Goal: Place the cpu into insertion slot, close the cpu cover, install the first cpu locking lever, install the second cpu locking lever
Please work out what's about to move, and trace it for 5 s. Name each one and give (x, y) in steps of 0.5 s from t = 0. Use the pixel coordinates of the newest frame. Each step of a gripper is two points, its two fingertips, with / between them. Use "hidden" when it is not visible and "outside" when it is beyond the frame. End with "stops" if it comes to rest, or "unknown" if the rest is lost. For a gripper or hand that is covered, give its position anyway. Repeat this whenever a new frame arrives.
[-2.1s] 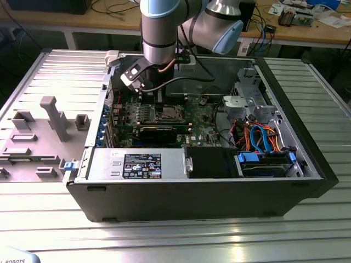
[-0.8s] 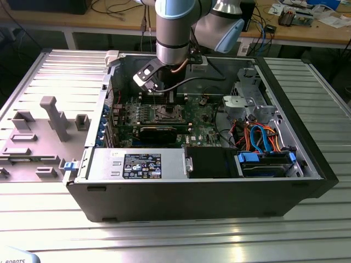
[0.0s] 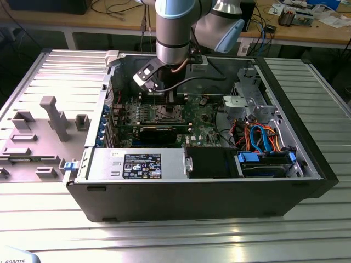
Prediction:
gripper: (169, 111)/(169, 111) (169, 110)/(169, 110) (169, 108)/(169, 108) (169, 105)/(169, 105) (170, 102)/(170, 101) (170, 99)/(170, 99) stops

